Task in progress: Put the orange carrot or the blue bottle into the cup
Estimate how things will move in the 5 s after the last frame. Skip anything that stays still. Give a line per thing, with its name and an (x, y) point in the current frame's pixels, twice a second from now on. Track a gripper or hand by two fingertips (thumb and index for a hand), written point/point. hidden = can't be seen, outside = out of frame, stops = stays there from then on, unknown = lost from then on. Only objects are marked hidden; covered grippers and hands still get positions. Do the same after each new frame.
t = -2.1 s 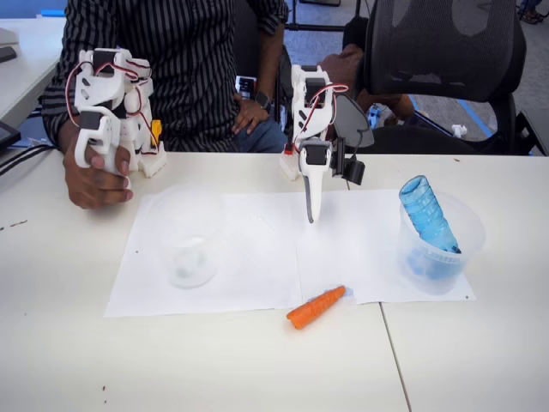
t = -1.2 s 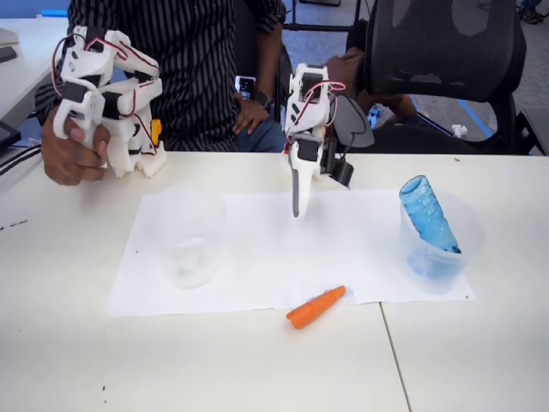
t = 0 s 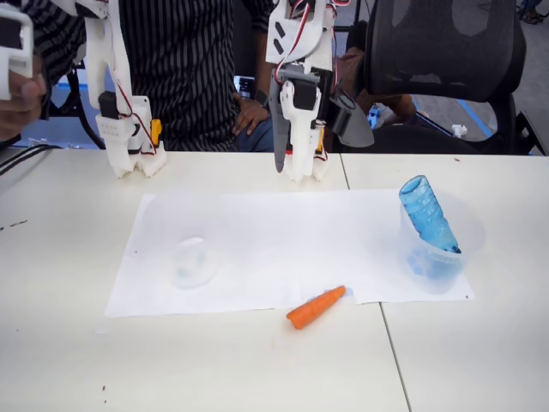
white and grey robot gripper: (280, 172)/(298, 182) (277, 214)/(299, 234) (291, 253)/(317, 280) (289, 278)/(316, 310) (288, 291)/(313, 324) (290, 301)/(314, 334) (296, 307)/(319, 338) (298, 310)/(321, 345) (298, 310)/(316, 339) (298, 310)/(312, 333) (298, 311)/(307, 327)
hand on the left: (43, 89)/(33, 90) (31, 133)/(21, 144) (49, 171)/(43, 191) (44, 197)/(35, 219) (48, 213)/(36, 237) (54, 224)/(41, 250) (63, 229)/(50, 256) (63, 238)/(50, 268) (63, 237)/(46, 261) (62, 236)/(43, 254) (61, 235)/(39, 247)

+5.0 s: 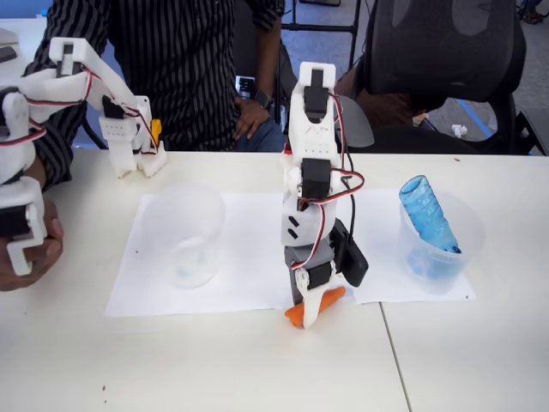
orange carrot: (314, 306) (314, 306) (313, 293) (301, 233) (266, 168) (234, 150) (208, 161) (190, 171) (189, 180) (191, 195) (193, 215)
white and grey robot gripper: (298, 311)/(307, 327) (298, 311)/(307, 327) (296, 297)/(304, 312) (281, 235)/(288, 250) (249, 164)/(247, 175) (218, 145)/(210, 152) (194, 156)/(182, 160) (180, 163)/(166, 169) (180, 170)/(164, 178) (181, 175)/(163, 183) (180, 176)/(160, 182)
hand on the left: (61, 235)/(39, 247) (53, 209)/(41, 219) (47, 169)/(34, 172) (27, 101)/(13, 91) (12, 54)/(1, 44) outside outside outside outside outside outside

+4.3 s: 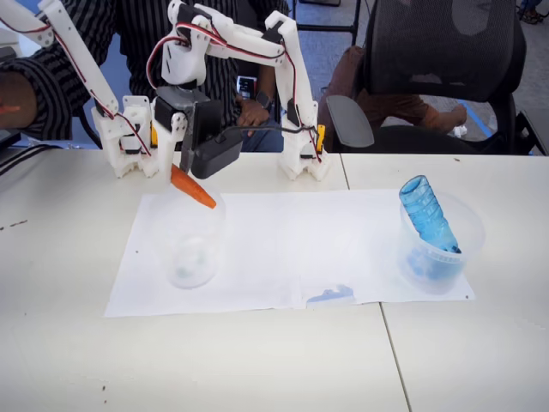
orange carrot: (190, 186) (193, 207) (195, 228) (196, 245) stops
white and grey robot gripper: (181, 175)/(165, 183) (180, 176)/(161, 183) (179, 177)/(157, 182) (185, 175)/(162, 179) (218, 160)/(202, 161) (251, 145)/(241, 144) (275, 142)/(270, 138) (288, 167)/(287, 160) (301, 197)/(305, 193) (304, 214)/(308, 211) (304, 223)/(308, 221)
hand on the left: outside outside outside outside outside outside (62, 60)/(34, 31) (87, 106)/(68, 82) (112, 140)/(97, 124) (120, 157)/(106, 148) (127, 166)/(114, 162)

